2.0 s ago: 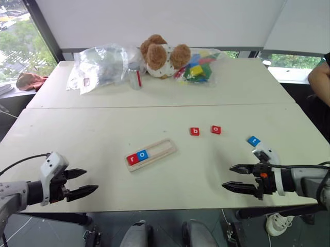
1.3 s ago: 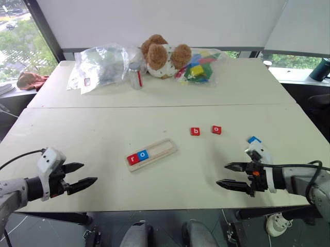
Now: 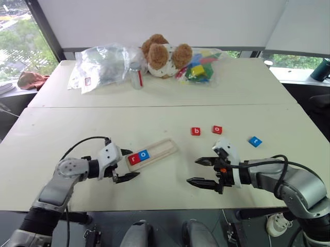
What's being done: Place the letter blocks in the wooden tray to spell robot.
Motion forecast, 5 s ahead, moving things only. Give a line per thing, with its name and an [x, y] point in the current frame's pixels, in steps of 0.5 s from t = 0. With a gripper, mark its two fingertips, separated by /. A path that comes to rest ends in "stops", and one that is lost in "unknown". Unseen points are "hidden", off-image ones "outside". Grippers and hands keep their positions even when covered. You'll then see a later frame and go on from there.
wooden tray: [151, 155] [156, 154] [174, 149] stops
red letter r block: [134, 159] [138, 157] [158, 146] stops
blue letter o block: [144, 155] [151, 153] [170, 146] [170, 149] stops
red letter b block: [195, 131] [195, 131] [195, 131] [193, 131] [192, 130] [201, 135] [223, 152] [225, 153] [225, 152] [225, 152] [215, 147]
left gripper: [133, 152]/[140, 173] [138, 150]/[143, 168] [159, 139]/[159, 157] [152, 138]/[151, 159] [135, 131]/[136, 153] [134, 129]/[138, 153] [146, 129]/[150, 152] [147, 131]/[150, 155] [144, 135]/[145, 160] [139, 140]/[141, 165] [133, 142]/[136, 165]
right gripper: [194, 162]/[186, 180] [200, 158]/[191, 177] [221, 138]/[205, 149] [209, 131]/[191, 138] [199, 130]/[184, 134] [207, 135]/[196, 139] [229, 152]/[217, 155] [231, 134]/[215, 145] [224, 144]/[215, 162] [227, 146]/[224, 166] [218, 143]/[215, 153]

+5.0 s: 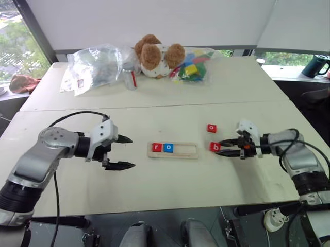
red letter b block: [215, 147] [187, 148] [180, 147] [177, 148] [174, 149] [173, 149] [174, 146] [173, 145] stops
left gripper: [133, 142]/[136, 165] [130, 141]/[134, 164] [131, 143]/[136, 165] [132, 142]/[137, 165] [132, 142]/[138, 164] [133, 141]/[139, 164] [134, 141]/[139, 164] [134, 141]/[140, 163] [134, 141]/[140, 163] [139, 132]/[146, 154] [144, 129]/[150, 151]
right gripper: [218, 143]/[215, 153] [188, 142]/[188, 153] [182, 141]/[181, 152] [178, 141]/[178, 152] [175, 142]/[175, 154] [174, 143]/[174, 154] [172, 136]/[172, 154] [174, 131]/[174, 151] [173, 129]/[174, 149] [209, 106]/[196, 119] [221, 122]/[204, 126]

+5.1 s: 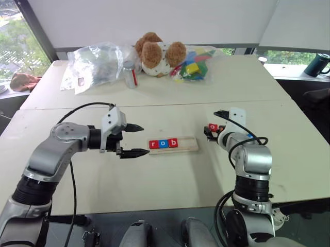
red letter o block: [213, 128] [214, 129] [217, 144] [217, 150] [219, 152] [220, 151] [212, 149] [189, 142] [186, 142] [183, 141] [182, 140]
left gripper: [144, 129]/[150, 151] [145, 132]/[151, 154] [148, 132]/[154, 154] [148, 134]/[152, 155] [144, 136]/[147, 158] [140, 138]/[144, 160] [138, 138]/[143, 160] [137, 138]/[142, 160] [137, 139]/[143, 160] stops
right gripper: [222, 128]/[205, 129] [219, 130]/[208, 131] [223, 146]/[211, 147] [224, 138]/[209, 145] [221, 129]/[213, 147] [217, 146]/[216, 163] [209, 144]/[208, 153] [186, 136]/[186, 148] [181, 136]/[183, 150] [177, 135]/[180, 153] [178, 129]/[180, 148]

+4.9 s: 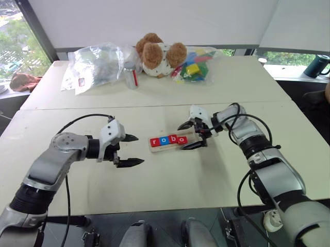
red letter o block: [182, 140] [181, 140] [181, 138] [181, 136] [180, 134] [180, 134] [179, 135] [179, 134] [179, 134] [177, 135] [176, 135]
left gripper: [139, 139]/[145, 161] [139, 139]/[145, 161] [139, 139]/[145, 160] [140, 139]/[146, 160] [140, 140]/[146, 161] [140, 140]/[146, 161] [140, 140]/[147, 161] [145, 136]/[151, 158] [154, 132]/[159, 155] [156, 135]/[161, 158] [151, 137]/[157, 158]
right gripper: [177, 130]/[180, 149] [181, 128]/[183, 147] [180, 124]/[181, 143] [180, 121]/[180, 140] [183, 119]/[185, 138] [186, 112]/[186, 132] [181, 112]/[181, 131] [210, 114]/[202, 124] [251, 130]/[233, 128] [251, 140]/[236, 138] [240, 136]/[229, 135]

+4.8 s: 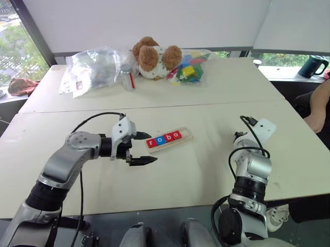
blue letter o block: [160, 140] [159, 140] [160, 140] [160, 140] [160, 140] [160, 140] [160, 140] [160, 140] [159, 140] [164, 141] [168, 142]
red letter b block: [168, 137] [168, 137] [168, 137] [168, 137] [169, 137] [169, 137] [169, 137] [169, 137] [168, 137] [173, 139] [178, 140]
red letter o block: [176, 135] [176, 135] [176, 135] [177, 135] [177, 135] [177, 135] [177, 135] [177, 135] [176, 135] [182, 137] [187, 139]
blue letter t block: hidden hidden [216, 137] [218, 137] [218, 137] [214, 134] [193, 132] [189, 127] [200, 119] [203, 119] [209, 122]
left gripper: [152, 137]/[158, 158] [150, 137]/[156, 158] [147, 137]/[153, 158] [139, 139]/[144, 159] [129, 146]/[134, 165] [128, 144]/[134, 163] [131, 144]/[137, 165] [133, 137]/[140, 157] [153, 129]/[157, 147] [155, 134]/[158, 151] [157, 136]/[160, 153]
right gripper: [246, 135]/[236, 134] [230, 137]/[219, 136] [223, 132]/[208, 131] [226, 125]/[213, 132] [221, 128]/[217, 145] [213, 128]/[210, 139] [189, 127]/[193, 137] [185, 122]/[188, 132] [196, 114]/[197, 125] [199, 114]/[199, 124] [205, 118]/[205, 128]

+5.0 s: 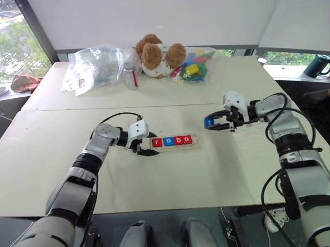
wooden tray: [174, 143] [175, 150] stops
red letter r block: [157, 143] [157, 148] stops
blue letter o block: [168, 142] [168, 148] [167, 148] [167, 148] [168, 148] [169, 148] [169, 148] [167, 148] [165, 148] stops
red letter b block: [178, 140] [178, 147] [177, 147] [177, 147] [178, 147] [178, 147] [178, 147] [177, 147] [175, 147] stops
red letter o block: [187, 139] [188, 147] [187, 146] [187, 146] [188, 147] [188, 147] [188, 147] [187, 147] [184, 147] stops
blue letter t block: [209, 122] [206, 142] [200, 146] [199, 144] [198, 148] [198, 148] [198, 148] [196, 147] [194, 147] stops
left gripper: [157, 136]/[160, 153] [158, 140]/[158, 161] [145, 144]/[144, 164] [142, 142]/[142, 164] [141, 142]/[142, 163] [140, 141]/[142, 162] [139, 139]/[142, 160] stops
right gripper: [205, 118]/[205, 128] [202, 137]/[203, 148] [196, 140]/[199, 151] [194, 139]/[195, 149] [192, 135]/[195, 153] [202, 130]/[205, 150] [204, 129]/[204, 148] [201, 126]/[200, 145] [202, 123]/[201, 143] [196, 131]/[197, 152] [194, 130]/[194, 151]

